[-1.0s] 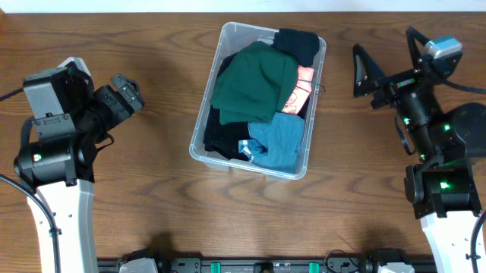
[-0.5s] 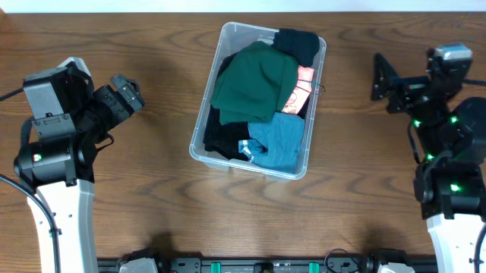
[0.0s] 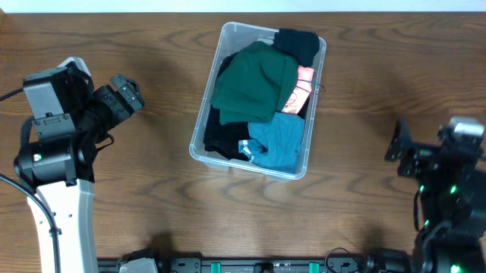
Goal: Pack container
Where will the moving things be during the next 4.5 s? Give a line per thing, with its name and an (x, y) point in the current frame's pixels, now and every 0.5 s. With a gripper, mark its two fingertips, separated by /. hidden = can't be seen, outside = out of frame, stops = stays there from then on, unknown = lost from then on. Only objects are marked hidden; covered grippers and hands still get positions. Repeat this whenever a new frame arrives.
robot's left gripper: (103, 108)/(135, 84) (103, 108)/(135, 84) (103, 108)/(135, 84) (103, 108)/(136, 84) (104, 110)/(136, 86) (102, 104)/(141, 89) (121, 147)/(165, 151) (142, 168)/(180, 172) (154, 169)/(190, 176) (157, 169)/(193, 178)
robot's right gripper: (400, 122)/(451, 130) (378, 156)/(421, 166) (373, 158)/(414, 168) stops

